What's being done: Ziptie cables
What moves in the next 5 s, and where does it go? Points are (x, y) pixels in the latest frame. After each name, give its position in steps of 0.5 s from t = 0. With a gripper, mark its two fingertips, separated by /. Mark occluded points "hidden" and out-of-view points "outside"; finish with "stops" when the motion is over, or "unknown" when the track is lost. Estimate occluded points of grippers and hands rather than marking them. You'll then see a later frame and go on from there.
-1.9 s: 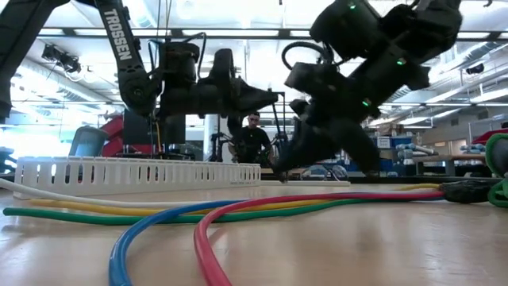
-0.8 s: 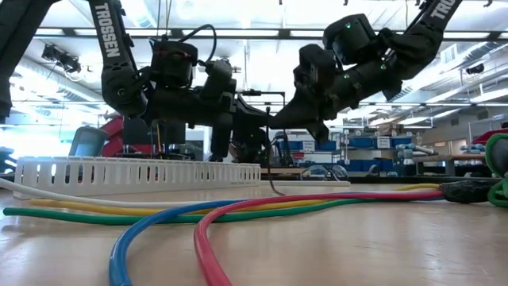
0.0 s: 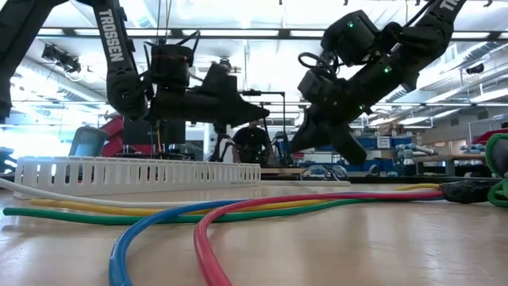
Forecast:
black zip tie: (270, 145) (288, 153) (284, 151) (283, 151) (284, 151) (284, 150) (284, 150) (279, 145) (277, 132) (278, 120) (277, 124)
robot's left gripper: (269, 113)/(269, 113) (270, 111)/(270, 111) (270, 115)/(270, 115) (271, 108)/(271, 108) (269, 111)/(269, 111) (268, 122)/(268, 122) (268, 121)/(268, 121) (264, 122)/(264, 122) (265, 117)/(265, 117) (280, 94)/(280, 94) (284, 109)/(284, 109)
robot's right gripper: (288, 147)/(288, 147) (290, 139)/(289, 138) (288, 144)/(281, 131) (281, 168)/(273, 154) (287, 159)/(280, 146) (287, 149)/(281, 135) (283, 165)/(275, 150) (291, 166)/(286, 156) (287, 162)/(287, 162) (265, 119)/(265, 119) (267, 117)/(267, 117)

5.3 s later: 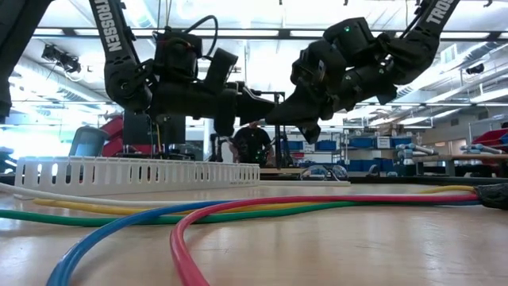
robot's right gripper: (267, 116)/(267, 116) (268, 118)/(268, 118) (269, 119)/(269, 119) (269, 120)/(269, 120) (269, 113)/(269, 113) (270, 117)/(270, 117) (271, 115)/(271, 115) (271, 116)/(271, 116) (267, 105)/(267, 105) stops

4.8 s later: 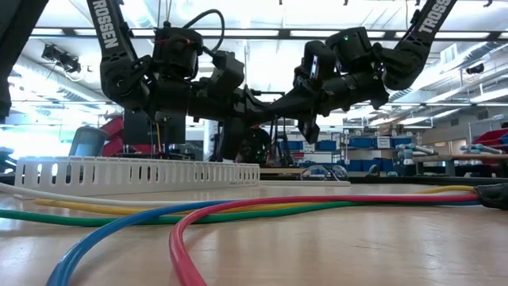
robot's right gripper: (268, 108)/(268, 108) (272, 102)/(271, 112) (284, 108)/(281, 122) (275, 102)/(273, 113) (272, 98)/(271, 104) (268, 95)/(268, 95) (274, 90)/(273, 92) (274, 90)/(272, 99) (276, 90)/(274, 99) (275, 84)/(273, 94) (279, 80)/(276, 91)

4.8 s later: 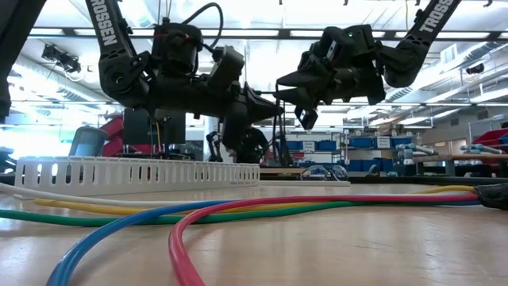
black zip tie: (279, 123) (279, 124) (280, 123) (279, 127) (277, 128) (262, 114) (229, 107) (210, 113) (211, 108) (209, 105) (202, 100)
bundle of coloured cables: (256, 209) (256, 209) (256, 209) (256, 209) (256, 209) (256, 209) (256, 209) (256, 209) (256, 209) (256, 209) (273, 177)
robot's left gripper: (282, 110)/(282, 110) (283, 106)/(283, 106) (283, 106)/(283, 107) (284, 113)/(284, 113) (284, 119)/(284, 119) (271, 112)/(271, 112) (226, 101)/(226, 101) (218, 106)/(218, 106) (219, 100)/(219, 100) (218, 100)/(218, 100) (214, 95)/(214, 95)
robot's right gripper: (279, 79)/(275, 90) (276, 84)/(274, 93) (272, 88)/(272, 88) (271, 93)/(271, 93) (272, 96)/(272, 96) (277, 86)/(274, 94) (277, 87)/(275, 99) (363, 74)/(362, 82) (432, 131)/(426, 133) (455, 195)/(444, 199) (371, 165)/(371, 165)

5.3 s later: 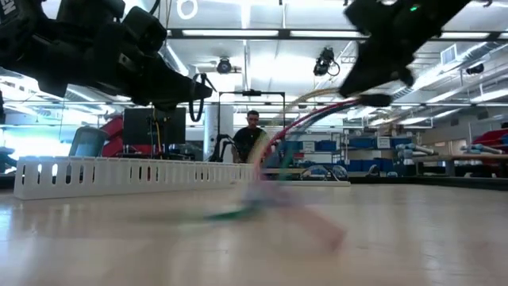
black zip tie: (198, 97) (204, 92) (228, 99) (241, 112) (236, 118) (226, 122) (218, 123) (212, 124) (212, 130) (216, 133) (220, 135)
bundle of coloured cables: (286, 153) (325, 164) (287, 164) (272, 165) (268, 167) (263, 170) (259, 171) (256, 172) (254, 172) stops
robot's left gripper: (210, 91)/(210, 90) (213, 85)/(213, 85) (234, 88)/(234, 88) (250, 106)/(250, 106) (240, 105)/(241, 105) (222, 104)/(223, 104) (209, 113)/(209, 113) (208, 111)/(208, 111) (213, 122)/(213, 122) (214, 123)/(215, 123) (218, 124)/(218, 123)
robot's right gripper: (340, 92)/(340, 92) (397, 127)/(397, 127) (267, 100)/(267, 100) (243, 105)/(243, 105) (232, 95)/(236, 105) (226, 81)/(230, 105) (246, 50)/(246, 72) (291, 119)/(290, 116) (212, 129)/(214, 115) (218, 134)/(218, 125) (227, 148)/(228, 141)

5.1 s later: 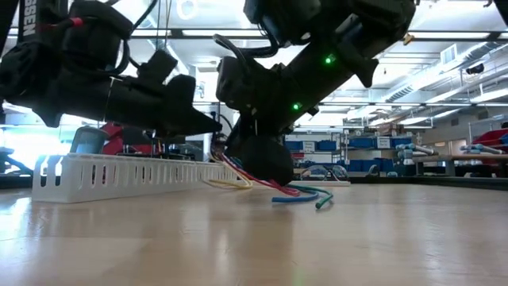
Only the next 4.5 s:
black zip tie: (221, 136) (222, 143) (223, 143) (224, 142) (225, 143) (226, 146) (227, 149) (228, 149) (228, 149) (230, 145)
robot's left gripper: (221, 128)/(221, 128) (222, 131)/(222, 131) (223, 130)/(223, 130) (224, 129)/(225, 129) (224, 133)/(225, 133) (227, 132)/(227, 132) (229, 141)/(229, 141) stops
robot's right gripper: (226, 150)/(227, 142) (212, 140)/(212, 132) (218, 157)/(216, 149) (224, 153)/(223, 151) (221, 136)/(221, 136) (226, 134)/(226, 132) (240, 165)/(239, 153) (237, 166)/(237, 156) (229, 159)/(230, 155) (239, 135)/(239, 134)

